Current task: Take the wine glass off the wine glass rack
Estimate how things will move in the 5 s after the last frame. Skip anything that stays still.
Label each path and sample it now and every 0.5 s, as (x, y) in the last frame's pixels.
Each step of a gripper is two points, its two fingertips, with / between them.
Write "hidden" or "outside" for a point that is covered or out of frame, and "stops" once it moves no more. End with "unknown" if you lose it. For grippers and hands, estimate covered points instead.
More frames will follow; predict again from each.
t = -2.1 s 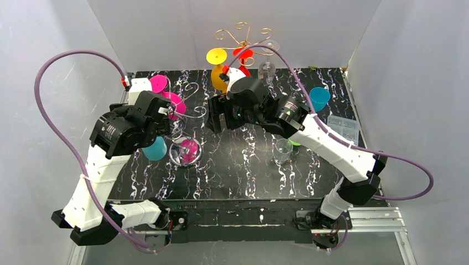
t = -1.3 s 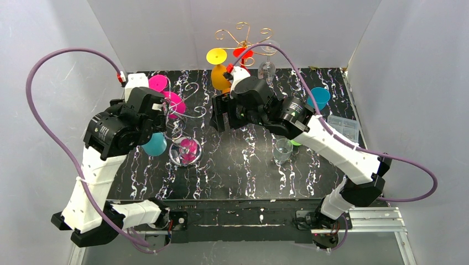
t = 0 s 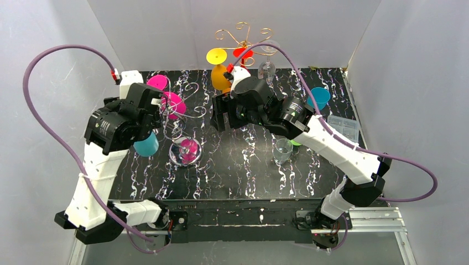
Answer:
blue wine glass: (144, 140) (152, 135) (158, 142) (162, 152) (174, 160) (184, 163) (201, 154) (230, 130) (254, 122) (272, 118) (271, 125)
robot's left gripper: (125, 121)/(148, 118) (135, 113)/(158, 111) (141, 121)/(163, 120) (141, 133)/(163, 134) (152, 140)/(172, 141) (160, 144)/(178, 143) (166, 144)/(183, 140) (174, 144)/(188, 139) (163, 130)/(183, 129) (157, 115)/(183, 113) (154, 104)/(181, 102)
robot's right gripper: (211, 123)/(231, 115) (211, 122)/(232, 114) (213, 123)/(233, 115) (210, 131)/(231, 121) (209, 163)/(223, 158) (209, 164)/(214, 169) (209, 156)/(208, 164) (205, 147)/(205, 147) (240, 118)/(241, 118) (265, 113)/(266, 113) (263, 120)/(265, 120)

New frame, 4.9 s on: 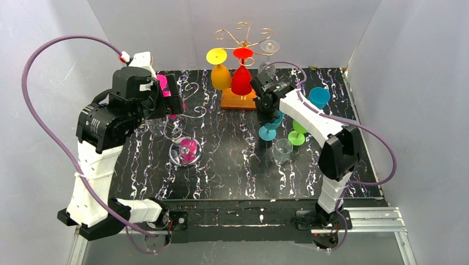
robot's left gripper: (155, 102)/(183, 100) (153, 103)/(181, 100) (149, 102)/(177, 99) (123, 96)/(153, 90) (119, 99)/(147, 92) (124, 102)/(149, 95) (127, 100)/(146, 94) (128, 99)/(146, 93) (125, 97)/(143, 91) (122, 90)/(140, 84) (125, 87)/(143, 82)
robot's right gripper: (263, 125)/(264, 125) (259, 130)/(267, 128) (255, 122)/(270, 120) (256, 117)/(278, 114) stops

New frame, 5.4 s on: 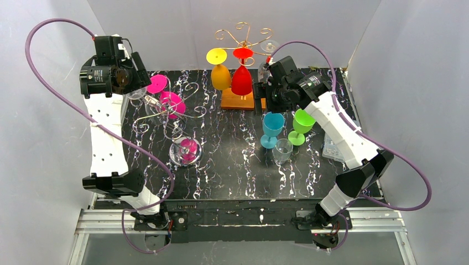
clear wine glass: (150, 111) (152, 113) (152, 117) (150, 118) (151, 115) (150, 112) (147, 110) (147, 112) (148, 117) (148, 119) (147, 121)
robot's left gripper: (128, 87)/(145, 81) (129, 89)/(146, 84) (130, 95)/(148, 90) (129, 97)/(147, 91) (131, 92)/(148, 87) (129, 86)/(146, 81) (124, 86)/(142, 81) (122, 89)/(141, 83) (126, 98)/(144, 93) (127, 100)/(145, 95) (126, 101)/(147, 96)
robot's right gripper: (255, 114)/(277, 111) (254, 114)/(276, 111) (251, 115)/(274, 111) (249, 113)/(271, 109) (244, 112)/(266, 107) (244, 112)/(266, 108) (243, 112)/(265, 108) (242, 112)/(265, 108) (242, 114)/(264, 110) stops

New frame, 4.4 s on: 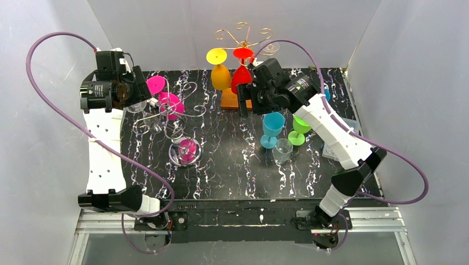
clear wine glass: (149, 119) (147, 121) (148, 121) (147, 121) (145, 119) (141, 114) (147, 112) (148, 113) (144, 119) (140, 125) (134, 118)
robot's left gripper: (128, 99)/(146, 94) (125, 102)/(148, 97) (127, 103)/(146, 99) (127, 105)/(146, 100) (126, 103)/(144, 98) (121, 96)/(140, 91) (129, 92)/(147, 88) (129, 96)/(148, 91) (128, 102)/(147, 97) (118, 110)/(138, 104) (112, 101)/(132, 95)
robot's right gripper: (239, 115)/(261, 111) (239, 115)/(261, 110) (239, 115)/(261, 111) (239, 115)/(261, 111) (239, 115)/(261, 111) (239, 115)/(261, 111) (239, 115)/(261, 111) (239, 115)/(261, 111) (239, 115)/(261, 111) (237, 111)/(260, 107) (233, 106)/(255, 101)

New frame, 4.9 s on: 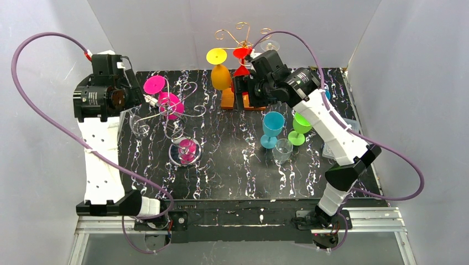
clear wine glass: (135, 120) (124, 107) (134, 85) (159, 77) (182, 76) (201, 80) (210, 85) (220, 88) (226, 91) (229, 93) (230, 92)
robot's left gripper: (116, 104)/(135, 98) (102, 88)/(122, 82) (113, 66)/(131, 60) (143, 55)/(161, 52) (167, 56)/(185, 55) (187, 61)/(204, 62) (196, 65)/(213, 65) (202, 67)/(218, 66) (202, 69)/(219, 68) stops
robot's right gripper: (234, 108)/(256, 104) (230, 101)/(253, 97) (228, 98)/(251, 95) (228, 99)/(250, 97) (230, 99)/(253, 96) (232, 95)/(254, 91) (231, 99)/(251, 96) (239, 101)/(252, 107) (244, 97)/(253, 106) (243, 94)/(249, 105) (241, 91)/(245, 102)

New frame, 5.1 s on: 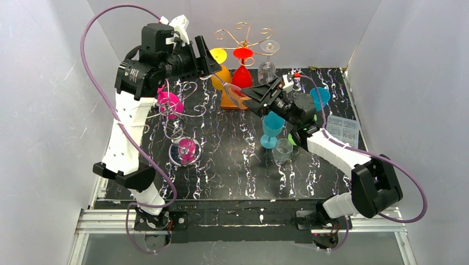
clear wine glass: (230, 92) (234, 78) (238, 77) (240, 75) (245, 74) (251, 82) (253, 124) (260, 140) (265, 152) stops
robot's left gripper: (205, 70)/(220, 67) (200, 65)/(211, 57) (206, 65)/(215, 58) (206, 66)/(220, 56) (200, 62)/(216, 54) (194, 64)/(212, 59) (181, 75)/(201, 72) (178, 82)/(200, 79) (176, 83)/(198, 81) (176, 85)/(198, 83) (167, 87)/(192, 85)
robot's right gripper: (242, 89)/(243, 100) (250, 79)/(250, 79) (251, 77)/(251, 77) (253, 74)/(253, 74) (259, 73)/(259, 74) (263, 84)/(264, 85) (253, 129)/(254, 129) (261, 146)/(262, 146) (261, 149)/(262, 148) (255, 150)/(268, 146) (255, 144)/(269, 139)

